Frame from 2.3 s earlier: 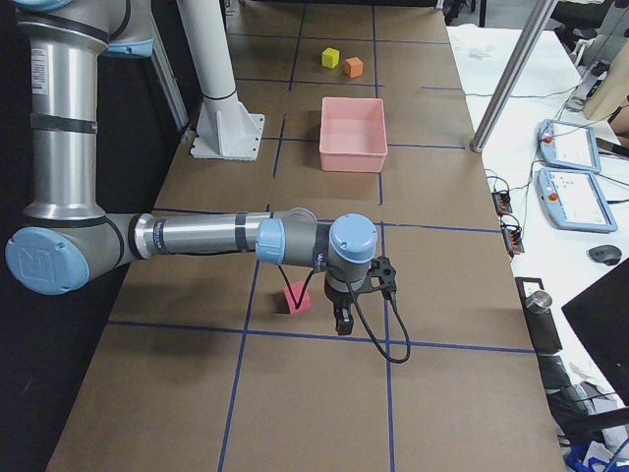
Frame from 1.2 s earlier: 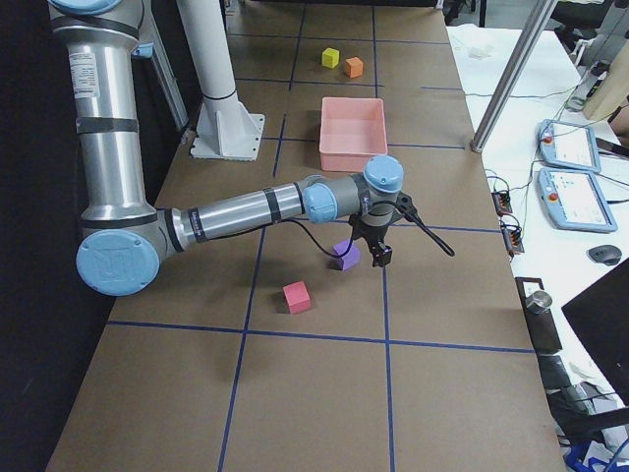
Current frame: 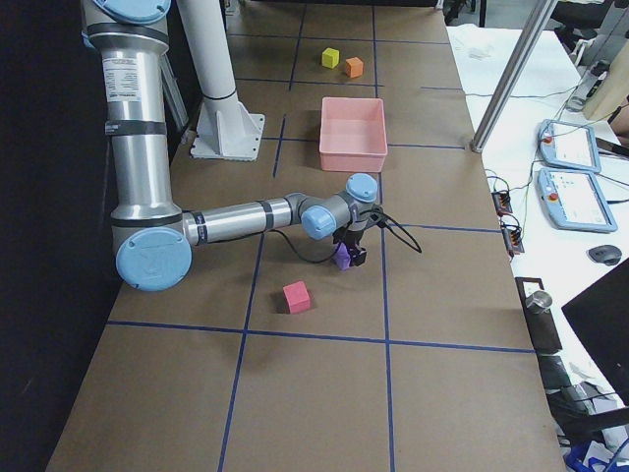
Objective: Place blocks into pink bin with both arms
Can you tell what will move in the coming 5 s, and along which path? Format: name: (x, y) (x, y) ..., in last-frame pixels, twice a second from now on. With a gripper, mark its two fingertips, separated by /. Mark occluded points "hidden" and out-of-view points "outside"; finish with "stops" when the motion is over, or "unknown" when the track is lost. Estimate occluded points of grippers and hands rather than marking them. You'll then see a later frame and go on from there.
purple block: (345, 256) (351, 239) (357, 216) (359, 182) (362, 148) (357, 138) (355, 139) (355, 139) hidden hidden (355, 139)
robot's left gripper: outside outside outside outside outside outside (360, 4)/(354, 12) (350, 21)/(354, 29) (345, 38)/(353, 46) (344, 47)/(352, 56) (346, 55)/(353, 65)
robot's right gripper: (336, 243)/(351, 264) (341, 245)/(351, 258) (359, 203)/(368, 216) (370, 148)/(374, 162) (366, 112)/(365, 127) (366, 107)/(364, 124) (380, 128)/(383, 147) (396, 160)/(407, 182) (410, 201)/(429, 225) (407, 226)/(429, 251) (407, 228)/(428, 253)

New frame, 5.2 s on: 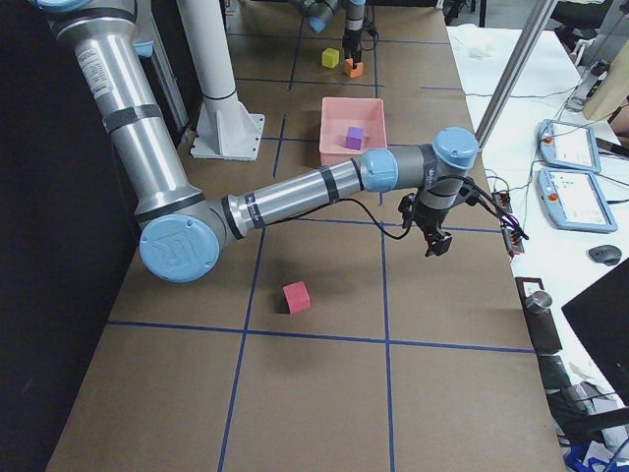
orange block: (354, 67) (354, 67) (354, 67) (358, 82) (362, 97) (366, 112) (360, 116) (355, 120) (350, 124) stops
robot's left gripper: (347, 56)/(354, 66) (348, 60)/(355, 69) (350, 63)/(355, 68) (360, 64)/(364, 69) (366, 71)/(369, 76) (364, 85)/(368, 93) stops
robot's right gripper: (406, 228)/(428, 254) (405, 229)/(426, 255) (400, 239)/(421, 266) (376, 272)/(391, 303) (367, 275)/(380, 308) (366, 263)/(377, 295) (338, 250)/(347, 278) (309, 266)/(319, 293) (299, 272)/(309, 299) (294, 283)/(304, 309) (293, 287)/(302, 310)

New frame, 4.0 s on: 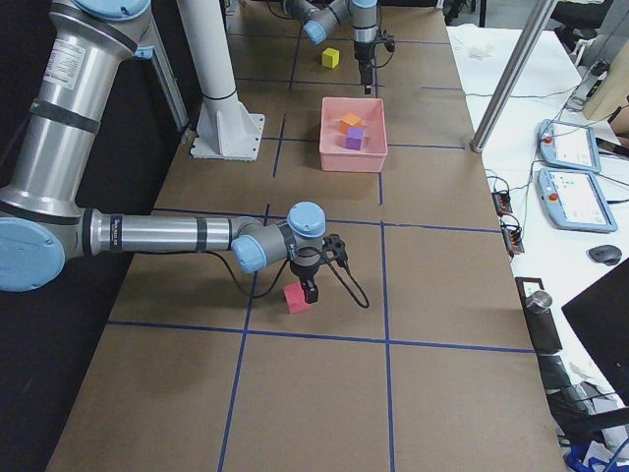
red block: (297, 297) (297, 298) (297, 299) (310, 275) (328, 229) (341, 164) (343, 147) (346, 151) (359, 154) stops
robot's left gripper: (364, 83)/(368, 93) (364, 83)/(368, 93) (364, 83)/(367, 92) (363, 81)/(365, 91) (370, 60)/(365, 72) (365, 38)/(356, 47) (353, 27)/(344, 35) (347, 27)/(338, 34) (345, 31)/(336, 39) (337, 43)/(329, 52) (336, 50)/(328, 58)
robot's right gripper: (299, 272)/(309, 299) (294, 283)/(304, 309) (293, 287)/(302, 310) (303, 274)/(310, 291) (330, 220)/(335, 236) (346, 153)/(347, 167) (345, 120)/(343, 132) (346, 112)/(341, 128) (353, 116)/(350, 133) (356, 121)/(353, 139) (354, 122)/(352, 140)

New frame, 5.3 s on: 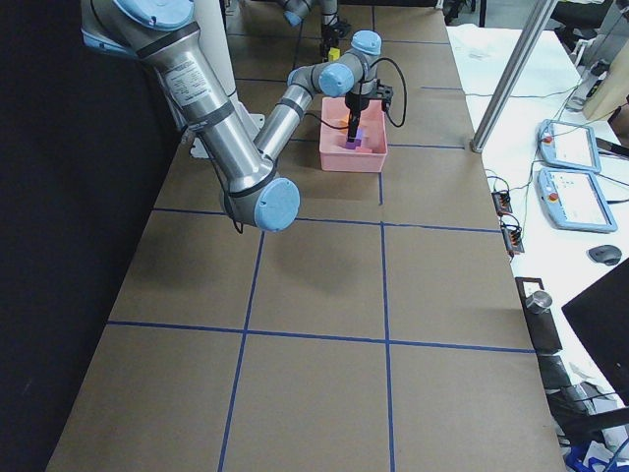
yellow block: (331, 57) (340, 56) (348, 55) (350, 72) (347, 101) (341, 132) (337, 153) stops
robot's left gripper: (334, 53)/(326, 60) (333, 54)/(328, 59) (348, 51)/(344, 57) (351, 68)/(350, 75) (346, 97)/(346, 105) (345, 103)/(345, 117) (350, 81)/(346, 94) (376, 40)/(368, 51) outside/(371, 7) outside outside
robot's right gripper: (353, 123)/(350, 141) (353, 126)/(352, 145) (362, 149)/(365, 170) (365, 197)/(376, 222) (351, 235)/(365, 262) (342, 247)/(355, 276) (339, 254)/(350, 283) (332, 266)/(339, 298) (330, 276)/(334, 310) stops

